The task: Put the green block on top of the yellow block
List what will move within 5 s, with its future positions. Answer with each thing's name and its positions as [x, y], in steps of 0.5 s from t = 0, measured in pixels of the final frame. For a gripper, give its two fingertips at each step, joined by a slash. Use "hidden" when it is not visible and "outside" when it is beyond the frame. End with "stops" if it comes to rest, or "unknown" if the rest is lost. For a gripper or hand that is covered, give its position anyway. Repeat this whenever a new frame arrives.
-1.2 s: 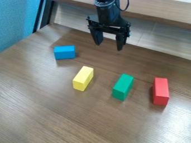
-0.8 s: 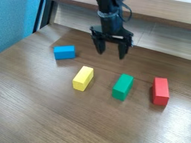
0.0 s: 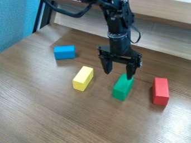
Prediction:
green block: [123, 87] [122, 87] [121, 84] [117, 81] [99, 73] [81, 65] [78, 67] [79, 70] [80, 70] stops
black robot gripper: [107, 74]/[129, 80] [107, 85]/[127, 92] [109, 87]/[127, 93] [107, 87]/[123, 93] [89, 79]/[104, 84] [71, 71]/[86, 76] [68, 73]/[82, 78] [69, 74]/[83, 79] [71, 64]/[87, 69] [73, 55]/[91, 59] [74, 49]/[94, 53]

